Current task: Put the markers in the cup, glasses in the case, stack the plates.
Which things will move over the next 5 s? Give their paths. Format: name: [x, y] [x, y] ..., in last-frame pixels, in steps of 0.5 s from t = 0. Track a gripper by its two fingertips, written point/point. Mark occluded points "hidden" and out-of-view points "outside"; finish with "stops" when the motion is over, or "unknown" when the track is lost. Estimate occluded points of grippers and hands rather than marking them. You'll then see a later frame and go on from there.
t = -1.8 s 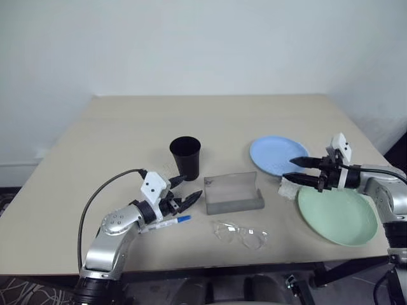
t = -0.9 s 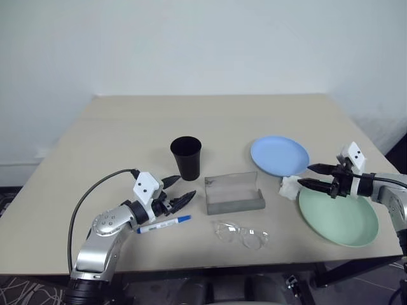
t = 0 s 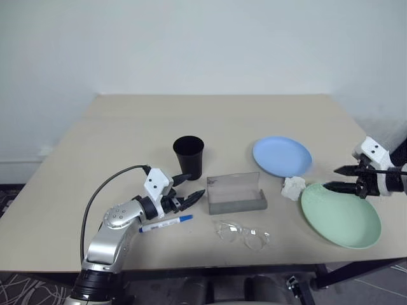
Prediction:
green plate: [341, 215] [338, 212] [339, 212] [335, 211] [333, 210] [322, 210] [315, 196] [293, 159] [278, 146] [272, 152] [271, 152]
crumpled white tissue: [293, 188] [291, 187] [291, 187] [289, 186] [289, 186] [287, 185] hidden [291, 185] [289, 185] [285, 184] [284, 184]
gray glasses case: [236, 193] [233, 193] [234, 193] [233, 192] [233, 192] [233, 192] [233, 192] [232, 192] [231, 193] [228, 193] [227, 193]
left gripper: [191, 175]/[205, 189] [194, 172]/[208, 187] [217, 175]/[231, 194] [222, 179]/[235, 198] [222, 178]/[235, 197] [221, 178]/[235, 197] [221, 178]/[235, 197] [221, 177]/[235, 196] [218, 176]/[232, 194] [215, 174]/[229, 192] [211, 169]/[225, 187]
right gripper: [333, 171]/[322, 186] [363, 183]/[348, 191] [362, 189]/[347, 196] [357, 192]/[352, 193] [355, 190]/[350, 191] [343, 183]/[340, 184] [337, 168]/[333, 170] [321, 139]/[317, 141] [309, 128]/[305, 130] [307, 133]/[297, 137] [300, 164]/[286, 176]

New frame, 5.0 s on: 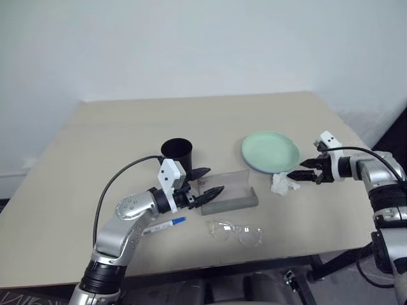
crumpled white tissue: [284, 184] [285, 183] [285, 167] [284, 149] [281, 155] [282, 154] [284, 154] [286, 155] [288, 155] stops
clear glasses: [236, 233] [236, 233] [236, 233] [236, 233] [235, 233] [235, 233] [236, 233] [238, 233] [239, 233] [240, 233] [237, 215]
left gripper: [211, 169]/[225, 187] [212, 168]/[225, 186] [211, 169]/[224, 186] [209, 172]/[223, 189] [209, 174]/[222, 191] [216, 186]/[222, 208] [232, 200]/[230, 224] [243, 215]/[239, 232] [245, 225]/[242, 233] [245, 227]/[244, 231] [241, 207]/[240, 211]
right gripper: [300, 164]/[286, 176] [293, 172]/[283, 182] [289, 164]/[282, 170] [289, 143]/[281, 148] [288, 141]/[275, 150] [277, 161]/[272, 177] [270, 177]/[270, 196] [271, 183]/[270, 202] [272, 183]/[270, 202] [274, 181]/[270, 200] [277, 177]/[271, 194]

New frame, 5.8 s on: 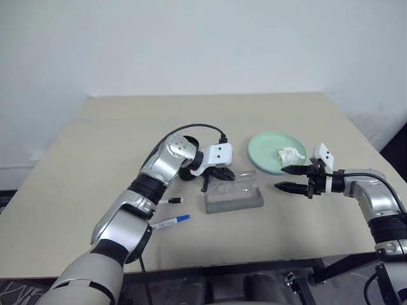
clear glasses: [232, 185] [233, 193] [234, 201] [234, 201] [234, 201] [233, 201] hidden hidden hidden hidden hidden
gray glasses case: [233, 193] [233, 193] [233, 193] [233, 193] [233, 195] [233, 201] stops
left gripper: [235, 176]/[234, 180] [237, 187]/[236, 191] [239, 184]/[237, 196] [238, 149]/[239, 155] [233, 173]/[233, 178] [233, 186]/[232, 189] [232, 191]/[230, 194] [223, 198]/[222, 201] [191, 211]/[189, 217] [172, 217]/[172, 230] [171, 217]/[171, 227]
right gripper: [280, 170]/[274, 185] [280, 170]/[273, 186] [279, 170]/[273, 186] [277, 170]/[271, 185] [274, 166]/[268, 182] [275, 166]/[269, 182] [275, 166]/[269, 182] [274, 166]/[268, 182] [272, 166]/[267, 183] [265, 166]/[261, 184] [264, 167]/[260, 185]

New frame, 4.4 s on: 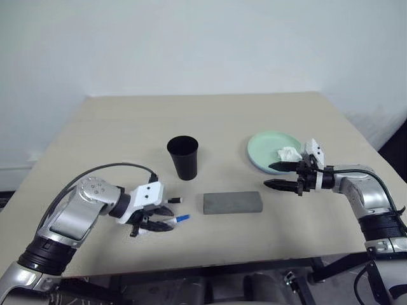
green plate: [276, 152] [275, 152] [274, 151] [274, 151] [274, 151] [273, 151] [274, 151] [274, 151] [271, 151] [268, 149] [267, 149]
crumpled white tissue: [289, 156] [289, 155] [287, 154] [287, 154] [287, 154] [286, 154] [287, 154] [287, 154] [284, 154] [281, 152] [280, 152]
blue-capped marker: [163, 224] [162, 223] [161, 222] [161, 167] [160, 97] [178, 109] [180, 118] [183, 157] [180, 160] [177, 159] [176, 159]
left gripper: [174, 215]/[174, 229] [171, 217]/[171, 227] [170, 218]/[170, 224] [165, 161]/[168, 166] [158, 88]/[165, 91] [176, 100]/[182, 102] [178, 109]/[184, 111] [178, 111]/[194, 117] [169, 125]/[180, 135] [150, 163]/[151, 181] [165, 191]/[164, 208]
right gripper: [268, 166]/[263, 182] [264, 166]/[260, 185] [263, 167]/[260, 186] [261, 164]/[258, 183] [258, 161]/[254, 180] [256, 161]/[252, 180] [253, 161]/[249, 180] stops

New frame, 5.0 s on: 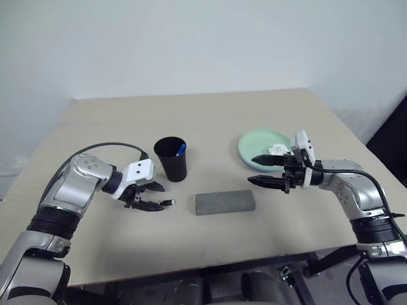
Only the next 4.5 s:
black-capped marker: [154, 205] [155, 204] [165, 199] [189, 109] [170, 105] [171, 128] [172, 152] [169, 163] [166, 165] [166, 165]
left gripper: [165, 191]/[164, 208] [165, 200]/[165, 208] [173, 194]/[173, 200] [190, 98]/[195, 104] [170, 95]/[175, 98] [170, 103]/[177, 107] [171, 111]/[180, 115] [166, 112]/[176, 117] [165, 150]/[173, 159] [169, 171]/[178, 178]
right gripper: [251, 159]/[247, 179] [252, 160]/[247, 179] [252, 159]/[247, 179] [251, 159]/[246, 179] [251, 158]/[246, 178] [250, 158]/[246, 178] [250, 158]/[246, 177] [250, 158]/[245, 177] [253, 158]/[248, 175] [270, 164]/[263, 179]

